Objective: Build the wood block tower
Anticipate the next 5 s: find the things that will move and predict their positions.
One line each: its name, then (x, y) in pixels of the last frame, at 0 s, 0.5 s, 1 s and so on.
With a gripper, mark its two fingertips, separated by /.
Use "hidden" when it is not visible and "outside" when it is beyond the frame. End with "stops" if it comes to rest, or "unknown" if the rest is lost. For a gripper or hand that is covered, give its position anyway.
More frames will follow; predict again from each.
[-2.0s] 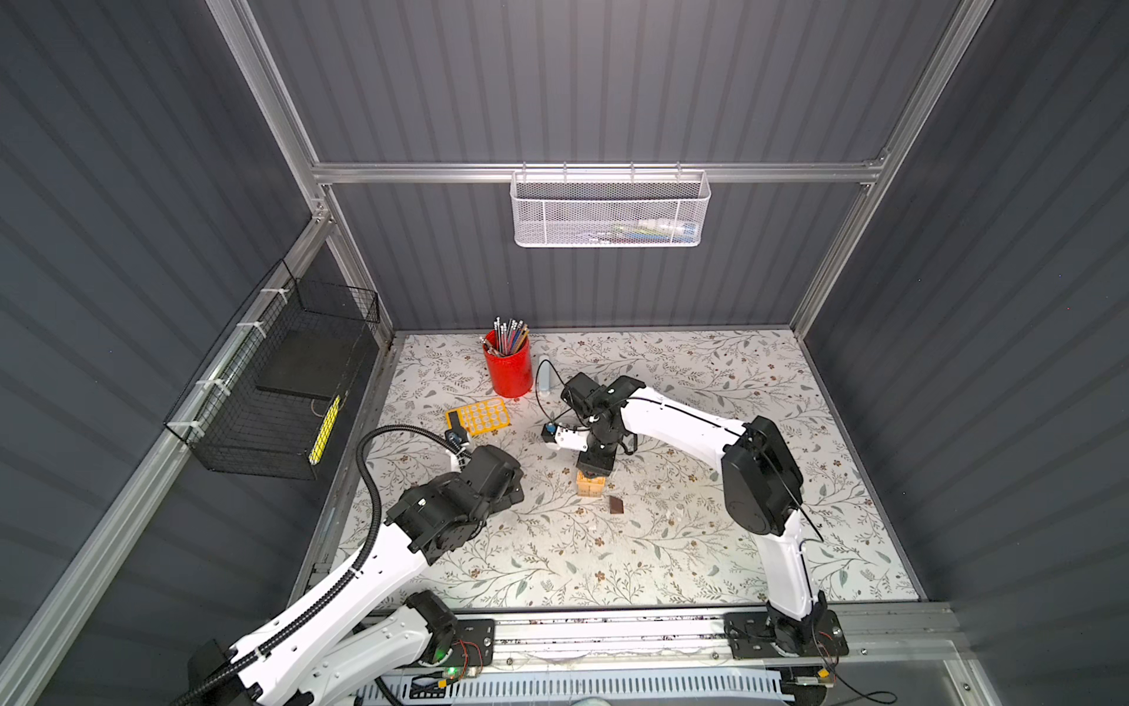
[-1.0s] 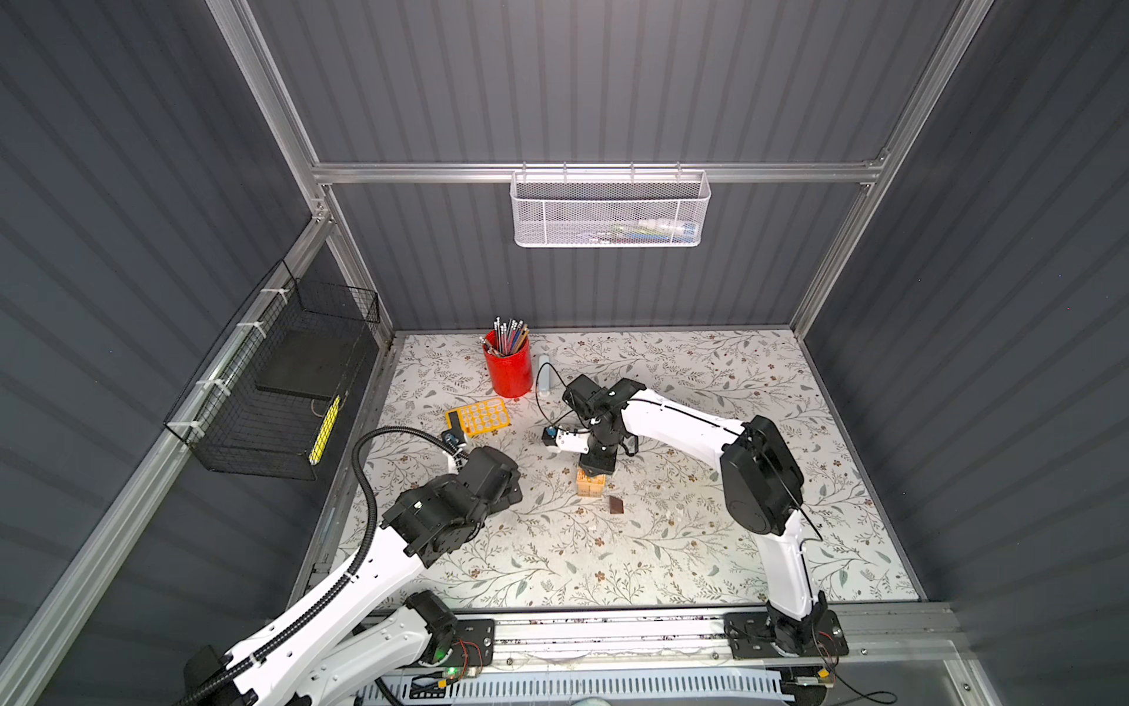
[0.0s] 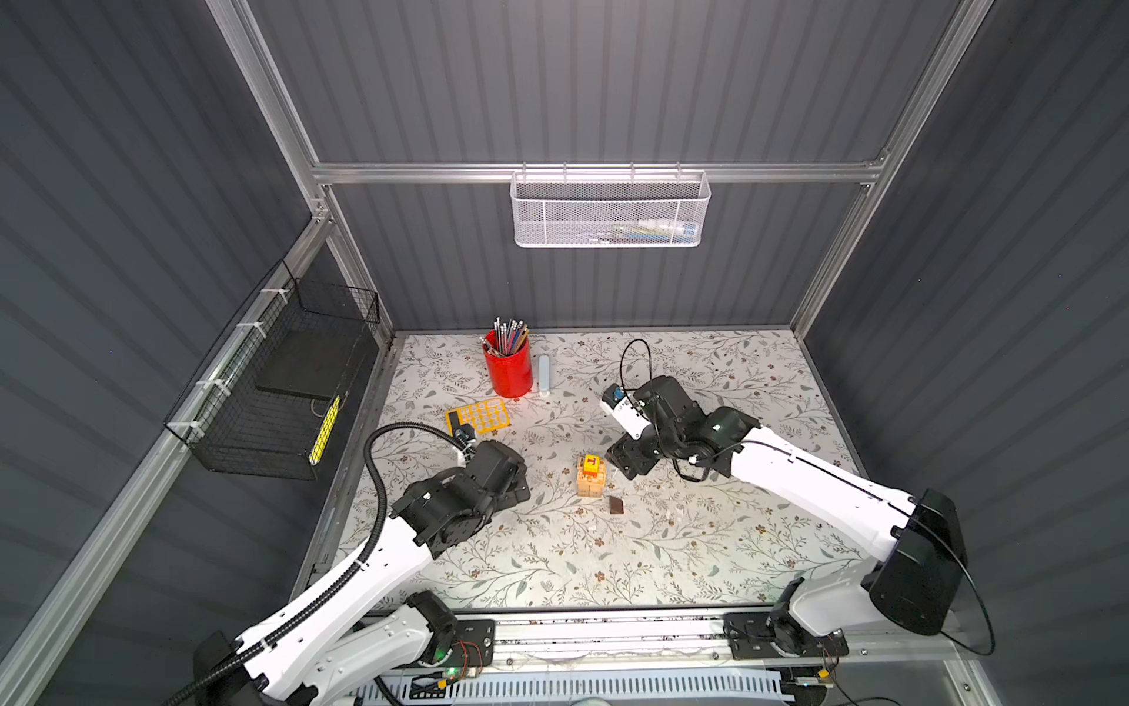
robot's right gripper: (608, 458)/(634, 432) (618, 520)/(646, 505) (604, 517)/(622, 493) (600, 522)/(613, 498) (598, 540)/(607, 518) (600, 549)/(611, 529) (599, 540)/(608, 526) (601, 529)/(608, 518) (602, 477)/(607, 465) (592, 464)/(593, 451) (588, 462)/(589, 450)

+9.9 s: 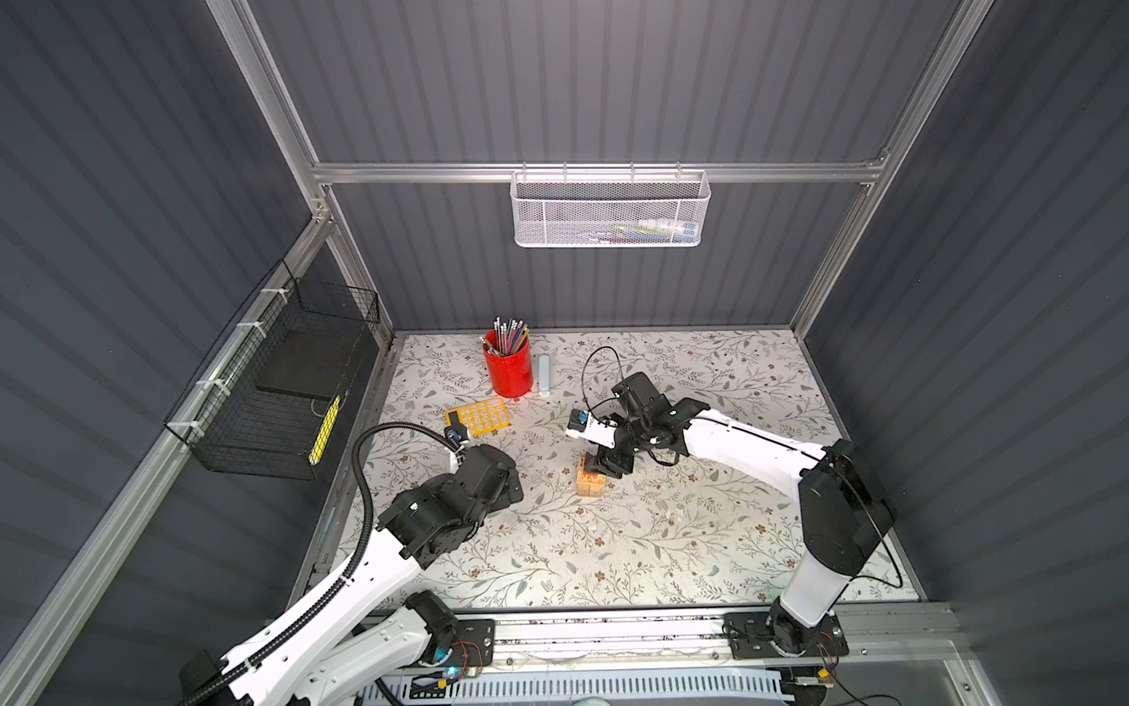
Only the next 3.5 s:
robot's left gripper: (461, 486)/(511, 472) (461, 486)/(511, 472) (461, 486)/(511, 472) (461, 486)/(511, 472) (462, 482)/(512, 468) (406, 454)/(451, 434) (423, 452)/(465, 443) (428, 431)/(470, 423)
robot's right gripper: (585, 471)/(590, 444) (585, 477)/(590, 451) (587, 472)/(591, 451) (587, 471)/(590, 450) (593, 453)/(603, 422) (744, 418)/(792, 427) (741, 425)/(785, 433) (737, 416)/(779, 422)

